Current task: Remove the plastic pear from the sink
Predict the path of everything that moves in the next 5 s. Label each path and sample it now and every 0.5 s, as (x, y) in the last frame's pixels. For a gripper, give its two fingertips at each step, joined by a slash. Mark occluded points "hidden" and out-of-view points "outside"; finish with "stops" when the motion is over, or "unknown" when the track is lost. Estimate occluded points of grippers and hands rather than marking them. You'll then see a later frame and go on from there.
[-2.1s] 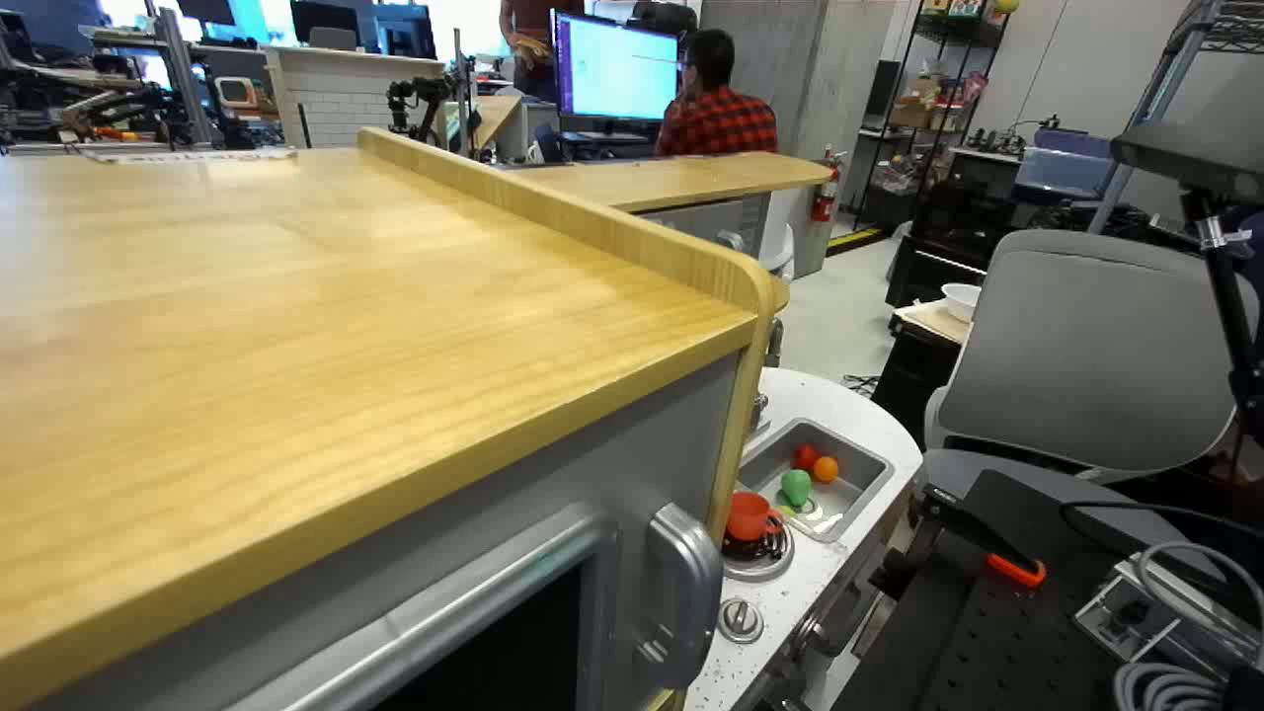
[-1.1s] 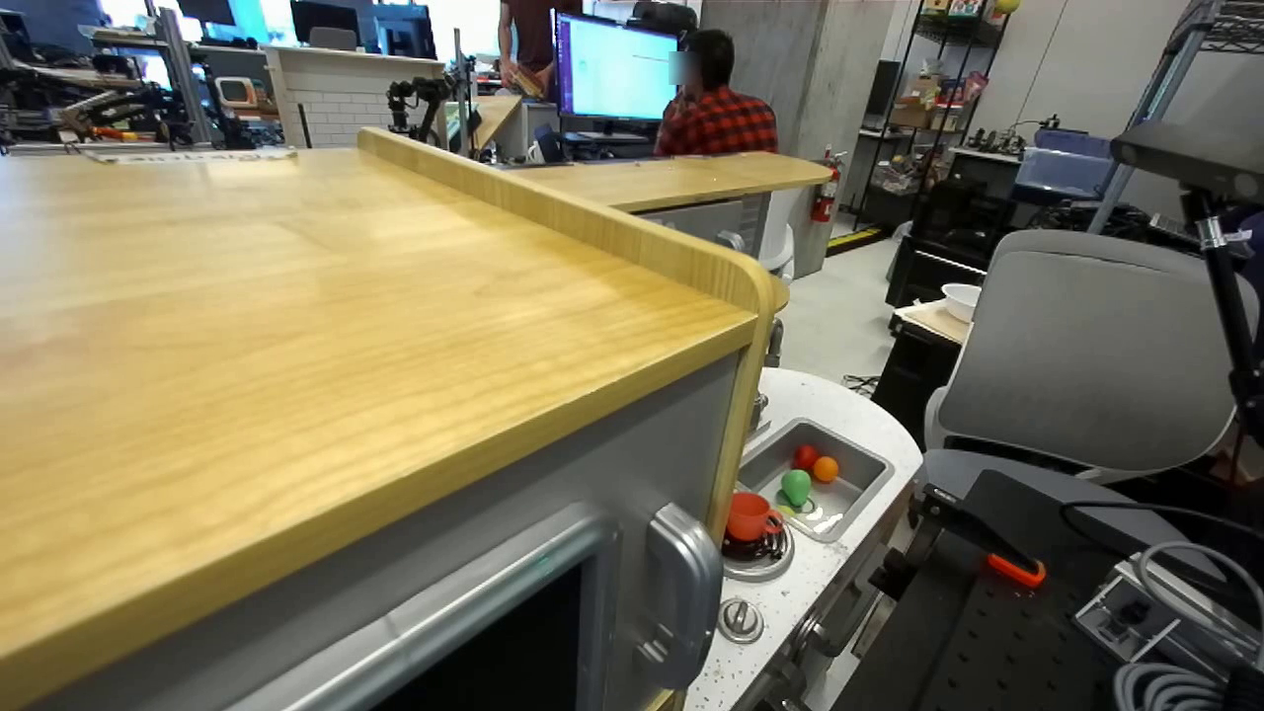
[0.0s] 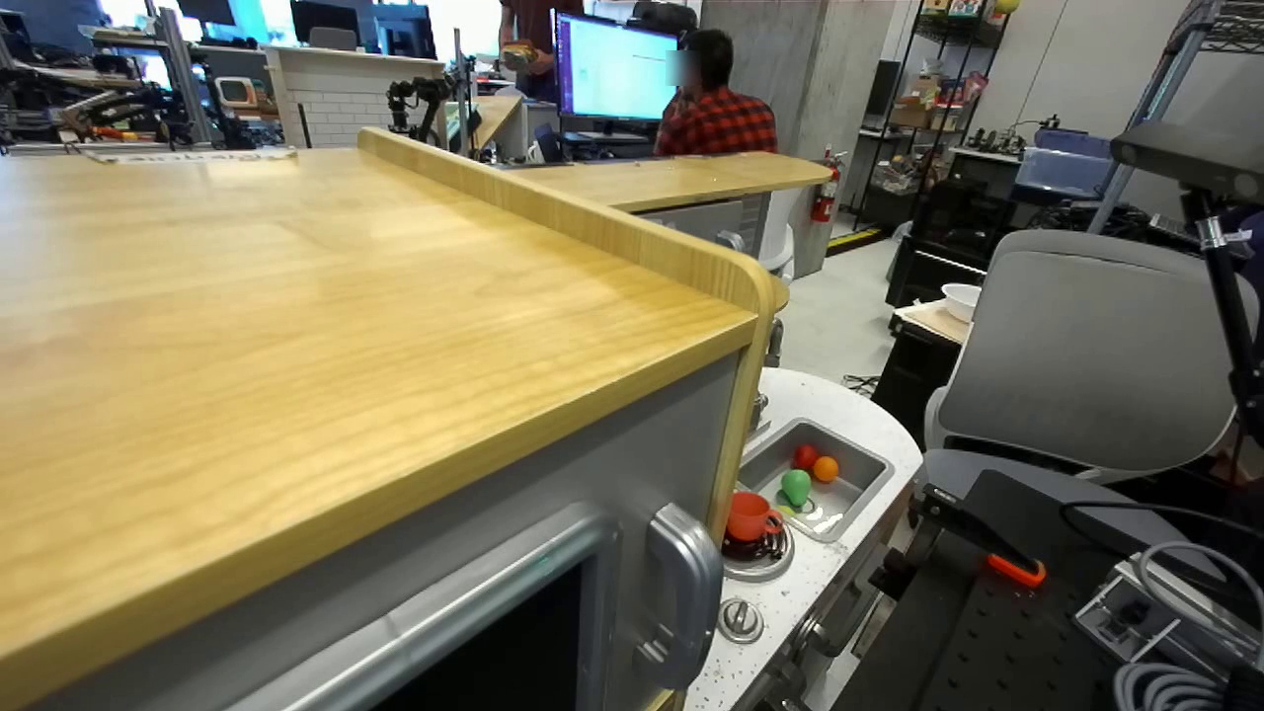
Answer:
gripper: outside (1009, 52)/(968, 43) (944, 142)/(907, 141) (898, 211)/(861, 212) (874, 272)/(838, 276) (862, 336)/(827, 342) (874, 405)/(836, 418) (872, 430)/(833, 444) (871, 451)/(830, 466) (854, 462)/(814, 477) (840, 467)/(801, 484)

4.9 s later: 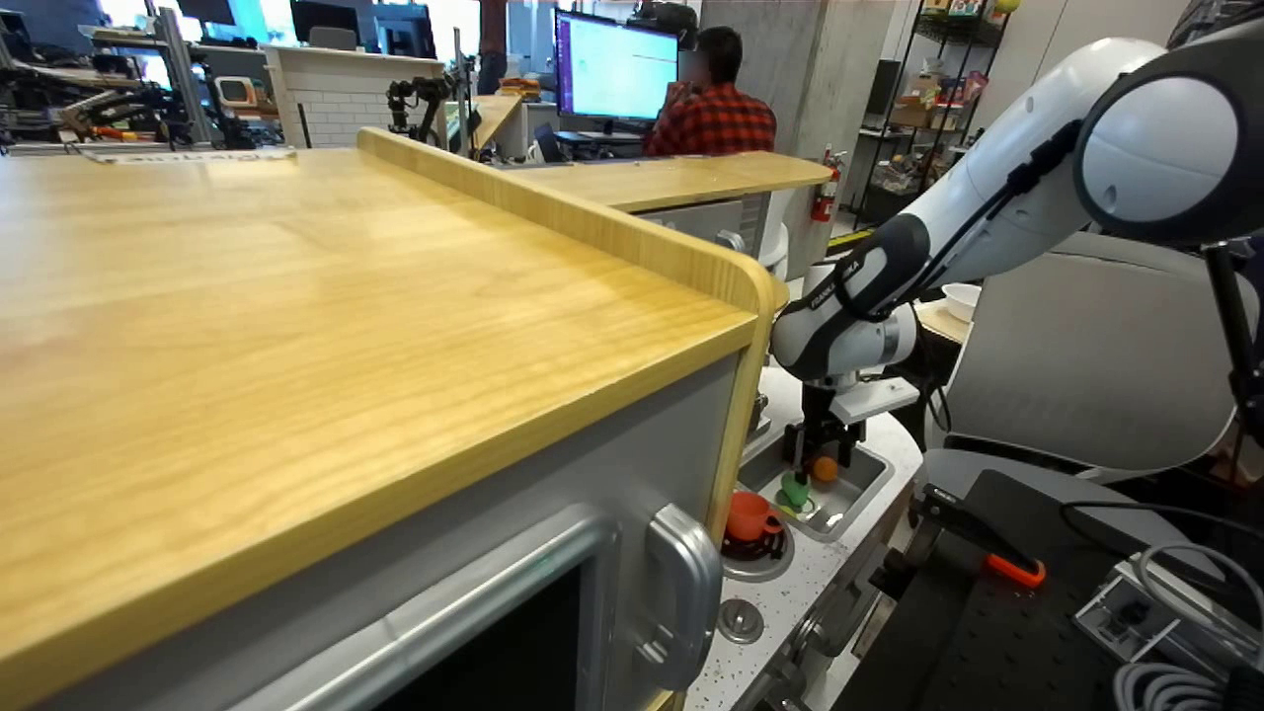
green plastic pear: (796, 488) (796, 488) (798, 483) (804, 471) (814, 450) (838, 413) (858, 388) (861, 384) (863, 381) (860, 396) (864, 407)
gripper: (842, 465)/(803, 482) (830, 469)/(792, 488) (822, 479)/(798, 492) (822, 479)/(804, 490) (827, 440)/(808, 449) (860, 421)/(838, 426) (881, 377)/(857, 377) (881, 381)/(855, 377) (878, 389)/(854, 380) (872, 402)/(850, 392) (873, 419)/(851, 408)

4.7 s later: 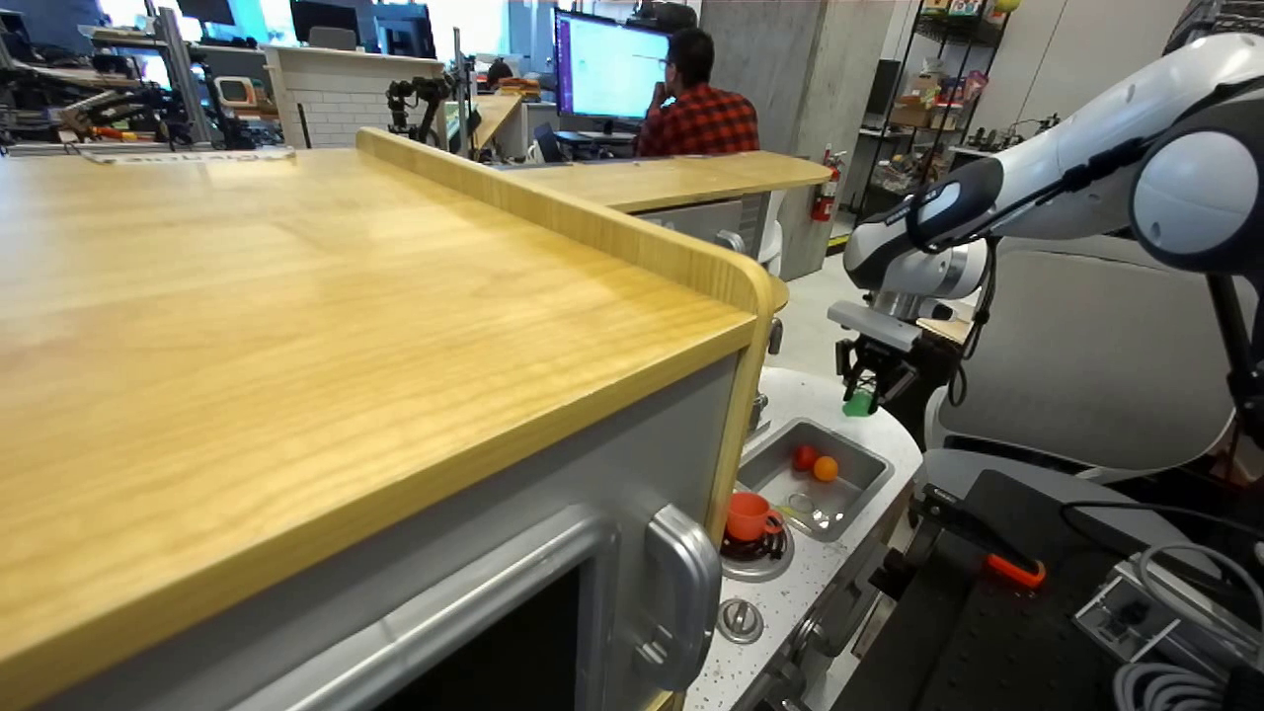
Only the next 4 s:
green plastic pear: (859, 401) (866, 410) (873, 419) (845, 400) (841, 393) (841, 396) (841, 405) (824, 406) (814, 407)
gripper: (872, 413)/(849, 402) (873, 419)/(851, 408) (879, 420)/(847, 403) (879, 410)/(833, 391) (881, 395)/(828, 383) (923, 374)/(868, 373) (959, 341)/(912, 354) (942, 318)/(912, 345) (930, 322)/(917, 356)

